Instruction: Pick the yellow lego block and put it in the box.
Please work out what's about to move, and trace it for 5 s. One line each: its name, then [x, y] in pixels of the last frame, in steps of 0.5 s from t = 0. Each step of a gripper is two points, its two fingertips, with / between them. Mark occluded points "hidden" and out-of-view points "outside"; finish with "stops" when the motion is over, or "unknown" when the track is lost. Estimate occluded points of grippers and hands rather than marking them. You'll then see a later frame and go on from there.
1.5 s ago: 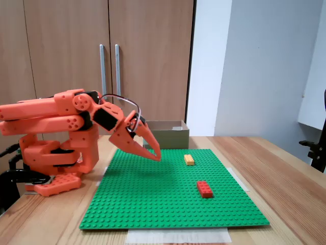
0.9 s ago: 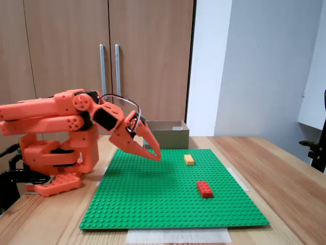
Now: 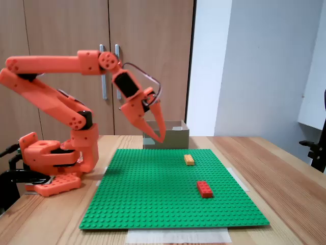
yellow lego block: [189, 160] [189, 160] [189, 160] [189, 160] [189, 160] [189, 160] [189, 161] [187, 153] [185, 135] [175, 106] [167, 100]
gripper: [164, 142]/[164, 142] [180, 128]/[186, 126] [179, 140]/[193, 137] [184, 150]/[198, 148] [185, 160]/[198, 159] [184, 164]/[197, 163] [184, 165]/[191, 164] [180, 164]/[185, 164] [183, 139]/[188, 138] [172, 110]/[176, 108] [165, 104]/[168, 102]

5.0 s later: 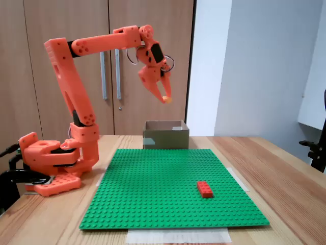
gripper: [165, 104]/[168, 102] [162, 116]/[165, 114] [166, 128]/[169, 126] [165, 136]/[168, 134] [163, 140]/[166, 138] [164, 141]/[168, 139] [163, 134]/[168, 131] [169, 118]/[173, 115] [179, 105]/[180, 103] [185, 99]/[185, 99] [189, 97]/[189, 97]

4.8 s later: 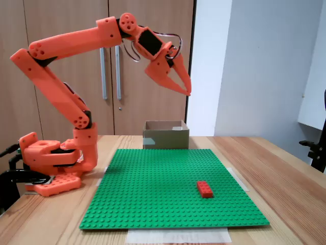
gripper: [191, 95]/[191, 95] [186, 101]/[186, 101] [173, 128]/[173, 128] [166, 151]/[166, 151] [162, 162]/[162, 162] [158, 167]/[159, 167] stops

